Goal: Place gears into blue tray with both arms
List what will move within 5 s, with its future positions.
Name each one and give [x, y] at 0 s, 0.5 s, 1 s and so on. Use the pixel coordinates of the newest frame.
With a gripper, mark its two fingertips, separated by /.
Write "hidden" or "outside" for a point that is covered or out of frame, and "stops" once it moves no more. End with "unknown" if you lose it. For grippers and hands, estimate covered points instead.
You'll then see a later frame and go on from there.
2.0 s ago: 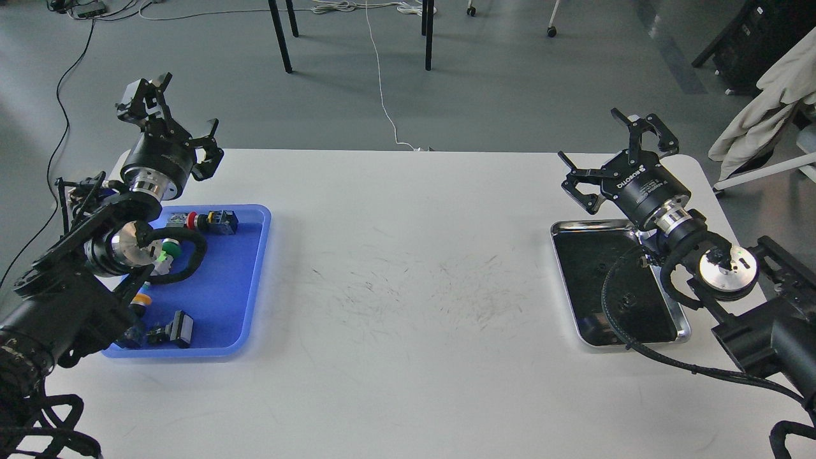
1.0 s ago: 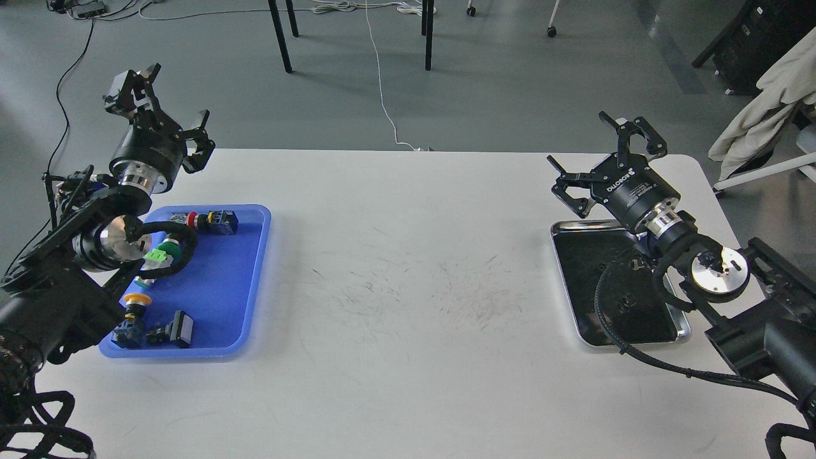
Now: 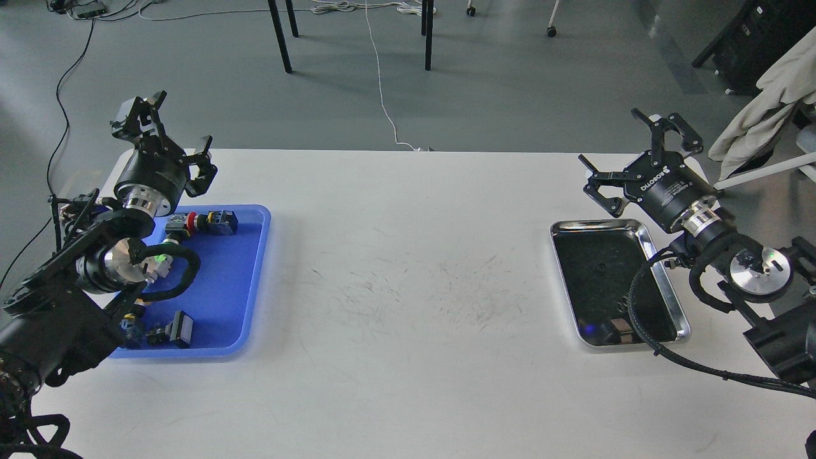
small black gear: [590, 270] [590, 270] [590, 270] [590, 270] [590, 270] [590, 270] [590, 270] [590, 270] [590, 270] [568, 239] [479, 219]
robot's left gripper: [159, 97]/[204, 136] [156, 97]/[200, 137] [144, 88]/[189, 129] [141, 93]/[187, 134] [140, 106]/[185, 146] [135, 107]/[180, 147] [128, 105]/[174, 145] [125, 108]/[170, 148] stops
robot's right gripper: [632, 113]/[583, 154] [634, 108]/[588, 153] [638, 104]/[596, 153] [573, 138]/[590, 185] [569, 231]/[618, 234] [562, 257]/[609, 253] [573, 261]/[619, 257] [576, 268]/[616, 265] [593, 267]/[600, 266] [581, 239]/[582, 239] [422, 210]/[423, 210]

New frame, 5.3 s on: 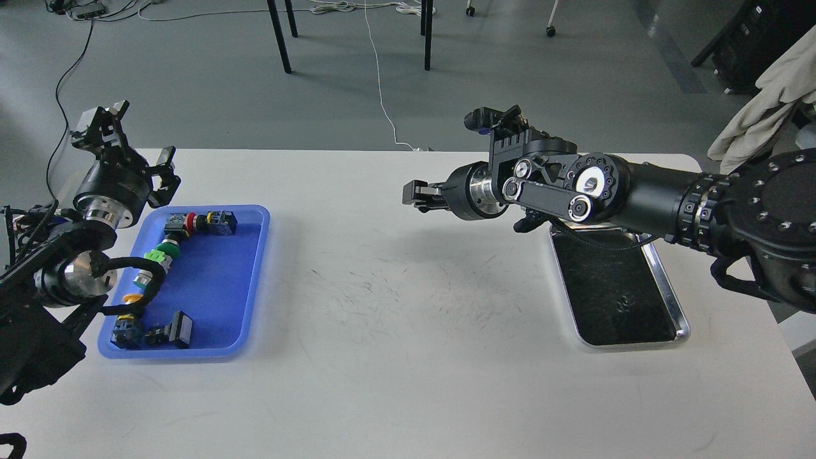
small black gear: [422, 207] [404, 269] [403, 285] [403, 287] [403, 287] [403, 287] [403, 287] [403, 287] [403, 287] [389, 254] [308, 234]
robot's left gripper: [121, 107]/[166, 147] [119, 111]/[164, 151] [118, 111]/[164, 151] [119, 113]/[164, 153] [148, 92]/[185, 138] [330, 160]/[316, 186] [428, 295]/[395, 273] [418, 302]/[389, 274] [407, 291]/[398, 282] [403, 271]/[402, 269] [295, 200]/[292, 199]
robot's right gripper: [417, 209]/[418, 209] [398, 269]/[400, 270] [379, 276]/[419, 281] [375, 199]/[415, 216] [439, 69]/[452, 118] [687, 58]/[642, 106] [653, 137]/[614, 179] [645, 143]/[608, 185] [633, 146]/[598, 188] [632, 145]/[597, 186] [625, 132]/[589, 175]

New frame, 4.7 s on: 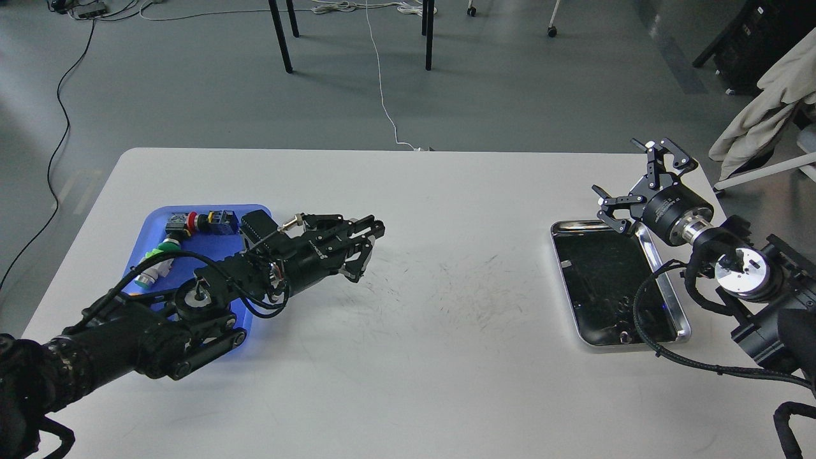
small black gear: [379, 231] [257, 237] [212, 245] [222, 257] [213, 263] [213, 263] [213, 263] hidden hidden hidden hidden
robot's left gripper: [376, 224]/[374, 222] [257, 230]/[255, 229] [212, 242]/[209, 241] [223, 253]/[215, 250] [218, 262]/[203, 256] [222, 222]/[185, 210] [239, 92]/[214, 114] [291, 76]/[305, 125] [289, 81]/[303, 130] [278, 78]/[293, 126] [276, 77]/[291, 126]
robot's right gripper: [633, 142]/[597, 184] [623, 128]/[587, 172] [624, 134]/[588, 177] [623, 134]/[587, 177] [621, 135]/[585, 178] [619, 130]/[583, 174] [611, 111]/[574, 156] [579, 116]/[579, 169] [636, 255]/[686, 257] [601, 291]/[647, 286] [603, 302]/[639, 297]

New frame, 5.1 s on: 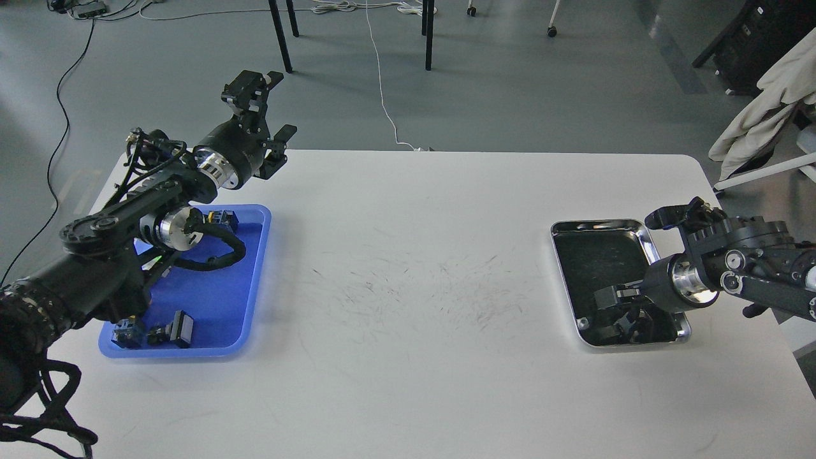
small black gear: [625, 302] [598, 291] [457, 226] [338, 225] [369, 276] [370, 287] [377, 303] [377, 303] hidden hidden [377, 303]
robot's left gripper: [275, 77]/[290, 126] [273, 77]/[288, 125] [270, 76]/[285, 124] [239, 67]/[256, 116] [231, 61]/[248, 111] [235, 61]/[252, 111] [229, 63]/[246, 112] [211, 64]/[228, 114] [290, 124]/[282, 164] [413, 278]/[381, 248] [406, 313]/[381, 277]
robot's right gripper: [603, 302]/[630, 299] [610, 300]/[611, 300] [483, 230]/[484, 231] [349, 213]/[350, 214] [366, 278]/[367, 281] [360, 267]/[383, 304] [366, 212]/[380, 256] [442, 81]/[425, 135] [628, 89]/[578, 129] [681, 132]/[630, 166] [675, 141]/[626, 175]

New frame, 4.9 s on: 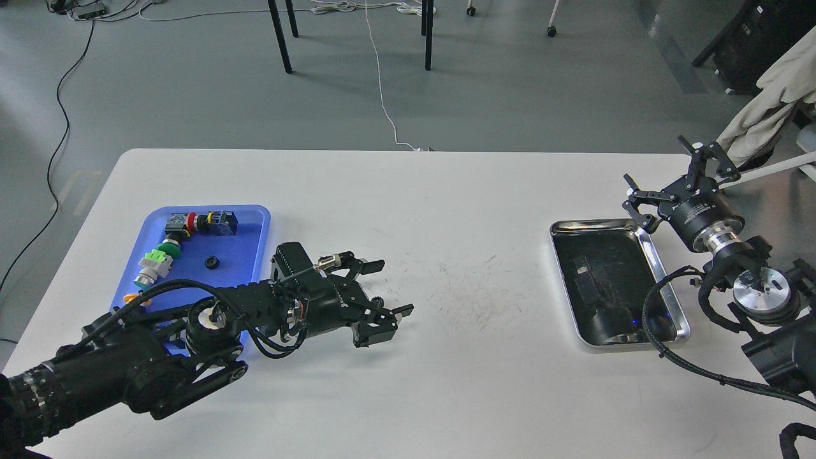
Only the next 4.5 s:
small black gear: [377, 303] [377, 303] [377, 303] [337, 239] [279, 231] [243, 259] [207, 286] stops
robot's left gripper: [410, 310]/[384, 272] [394, 312]/[377, 290] [381, 310]/[375, 303] [340, 242]/[337, 238] [237, 228]/[233, 225] [214, 274]/[210, 271] [208, 286]/[203, 284] [215, 292]/[188, 279] [214, 195]/[176, 190] [206, 82]/[216, 126]
robot's right gripper: [677, 139]/[628, 173] [662, 144]/[615, 179] [657, 146]/[611, 181] [658, 143]/[611, 178] [658, 142]/[611, 177] [662, 141]/[615, 177] [657, 143]/[611, 179] [653, 142]/[608, 178] [652, 128]/[605, 165] [621, 88]/[572, 130]

